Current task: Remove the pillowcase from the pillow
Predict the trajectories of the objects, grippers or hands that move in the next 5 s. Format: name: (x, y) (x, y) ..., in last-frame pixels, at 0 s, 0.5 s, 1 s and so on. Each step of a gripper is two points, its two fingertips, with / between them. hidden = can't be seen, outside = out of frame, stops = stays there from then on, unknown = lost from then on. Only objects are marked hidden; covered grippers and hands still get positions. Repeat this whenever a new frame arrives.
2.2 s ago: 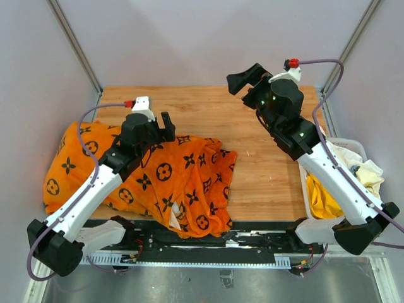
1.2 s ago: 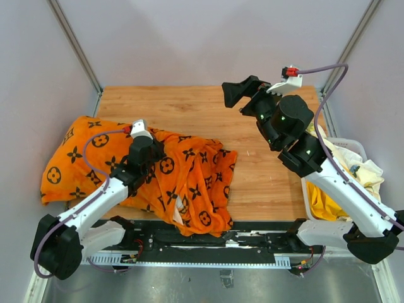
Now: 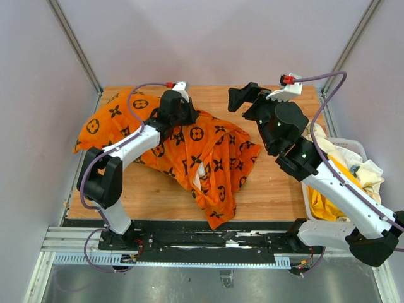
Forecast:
orange patterned pillowcase: (174, 144) (174, 144) (174, 144) (174, 145) (173, 145) (173, 145) (170, 143) (160, 139) (153, 136) stops
white pillow: (160, 138) (161, 138) (161, 138) (160, 138) (160, 139) (160, 139) (158, 137) (151, 133) (145, 130) stops
robot's left gripper: (198, 115)/(198, 115) (196, 113)/(196, 113) (190, 115)/(190, 115) (177, 110)/(198, 115) (201, 136)/(214, 147) (202, 137)/(217, 150) (199, 136)/(207, 142) (189, 125)/(189, 125) (181, 119)/(183, 120) (182, 118)/(184, 119) (179, 116)/(185, 118)
robot's right gripper: (231, 88)/(256, 94) (231, 97)/(253, 102) (216, 128)/(232, 134) (223, 127)/(224, 127) (222, 118)/(234, 123) (225, 120)/(237, 125) (233, 120)/(245, 125) (234, 125)/(247, 130) (203, 146)/(221, 144) (188, 142)/(204, 139) (209, 153)/(209, 153)

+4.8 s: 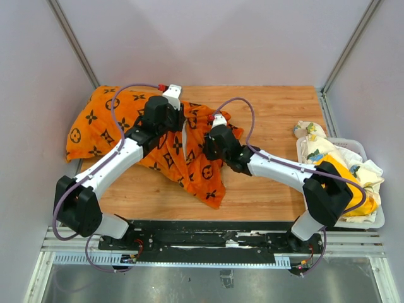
orange patterned pillowcase: (155, 136) (153, 136) (153, 136) (153, 136) (154, 136) (154, 137) (153, 135) (154, 137) (154, 138) (158, 138) (167, 137)
white pillow: (145, 130) (146, 130) (146, 130) (147, 131) (147, 131) (149, 131) (148, 130) (148, 131) (149, 132) (154, 131) (163, 131)
robot's left gripper: (179, 116)/(185, 118) (174, 118)/(181, 119) (170, 118)/(180, 120) (177, 122)/(185, 125) (183, 128)/(194, 132) (189, 131)/(204, 138) (197, 133)/(197, 133) (188, 133)/(189, 133) stops
robot's right gripper: (204, 150)/(206, 150) (225, 155)/(225, 155) (232, 159)/(234, 159) (217, 143)/(236, 142) (211, 142)/(221, 140) (229, 147)/(230, 147) (229, 147)/(230, 147) (230, 144)/(246, 148) (211, 125)/(225, 127) (195, 145)/(207, 152) (187, 143)/(196, 149)

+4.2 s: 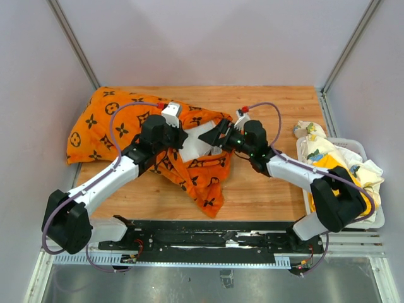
orange patterned pillowcase: (153, 139) (162, 138) (171, 136) (180, 135) (186, 134) (192, 134) (194, 134) (203, 135) (202, 133) stops
white pillow: (149, 132) (158, 131) (168, 130) (177, 129) (183, 129) (189, 128) (191, 128) (198, 128) (198, 126) stops
robot's left gripper: (188, 134)/(188, 134) (187, 134)/(187, 134) (181, 131)/(190, 134) (196, 131)/(212, 145) (225, 162)/(235, 179) (228, 165)/(241, 177) (228, 171)/(228, 171) (211, 175)/(211, 175) (197, 159)/(215, 167) (231, 182)/(231, 205) (238, 177)/(237, 202)
robot's right gripper: (199, 137)/(211, 142) (191, 145)/(204, 154) (191, 142)/(191, 143) (231, 136)/(231, 137) (246, 139)/(247, 139) (245, 139)/(246, 139) (248, 138)/(249, 138) (256, 132)/(257, 132) (251, 127)/(252, 127) stops

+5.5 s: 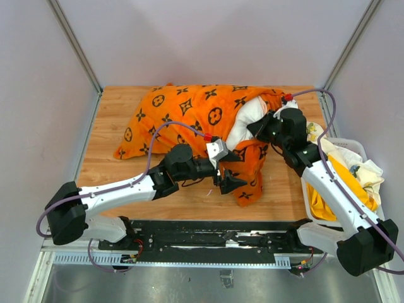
orange patterned pillowcase: (201, 131) (200, 130) (199, 130) (194, 128) (192, 128) (194, 130) (196, 132) (192, 134) (187, 134) (183, 132) (183, 130)
white pillow: (197, 124) (196, 126) (196, 127) (196, 127) (196, 127) (197, 128) (198, 128) (195, 129) (190, 129) stops
robot's left gripper: (240, 159)/(248, 182) (249, 176)/(257, 194) (256, 191)/(264, 208) (247, 184)/(259, 200) (237, 177)/(251, 194) (233, 179)/(248, 197) (217, 167)/(227, 191) (208, 129)/(226, 146) (192, 116)/(212, 122) (176, 103)/(195, 104) (165, 107)/(185, 117)
robot's right gripper: (249, 126)/(249, 126) (247, 128)/(247, 128) (246, 131)/(247, 132) (246, 123)/(246, 124) (236, 126)/(237, 126) (240, 128)/(241, 128) (246, 129)/(247, 129) (240, 136)/(241, 137) (230, 139)/(231, 139) (226, 141)/(227, 141) (226, 142)/(226, 142)

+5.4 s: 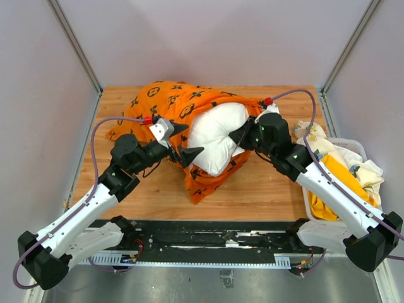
orange patterned pillowcase: (186, 128) (186, 128) (186, 128) (185, 128) (184, 128) (180, 126) (173, 123) (171, 122) (169, 122) stops
white pillow: (191, 126) (191, 126) (191, 126) (189, 124) (187, 122) (183, 118) (176, 116) (177, 115) (178, 114) (179, 112) (181, 111)
robot's left gripper: (189, 127)/(204, 147) (204, 140)/(216, 165) (220, 149)/(230, 174) (208, 143)/(225, 162) (194, 139)/(215, 152) (202, 137)/(203, 138) (173, 127)/(175, 128) (174, 129)/(176, 131) (161, 116)/(164, 117) (153, 116)/(155, 116) (162, 110)/(164, 111)
robot's right gripper: (232, 134)/(233, 134) (229, 133)/(230, 134) (229, 134)/(230, 135) (229, 135)/(230, 135) (228, 133)/(229, 133) (222, 129)/(234, 132) (232, 123)/(253, 117) (220, 128)/(235, 126) (243, 138)/(244, 138) (240, 140)/(242, 140) (237, 140)/(252, 142)

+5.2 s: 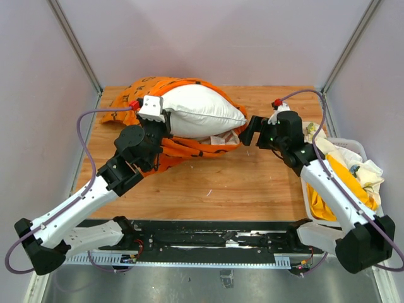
orange patterned pillowcase: (168, 122) (168, 122) (169, 123) (168, 129) (162, 134) (154, 134) (151, 129) (153, 127) (156, 129) (158, 134) (161, 139)
white pillow: (182, 110) (183, 109) (185, 111) (182, 119) (175, 124) (168, 121) (167, 113) (171, 109) (176, 113) (179, 118) (182, 123)
robot's left gripper: (166, 107)/(169, 108) (172, 106)/(175, 106) (178, 110)/(180, 111) (189, 126)/(191, 128) (191, 130)/(192, 132) (179, 120)/(181, 121) (161, 96)/(164, 96) (171, 97)/(174, 98) (182, 101)/(184, 102) (182, 100)/(184, 101) (183, 108)/(185, 110)
robot's right gripper: (240, 135)/(259, 137) (242, 130)/(261, 132) (243, 125)/(259, 130) (233, 132)/(243, 135) (226, 137)/(234, 140) (221, 142)/(227, 144) (228, 150)/(244, 154) (219, 136)/(234, 138) (206, 131)/(207, 131) (188, 161)/(188, 161) (232, 133)/(247, 129)

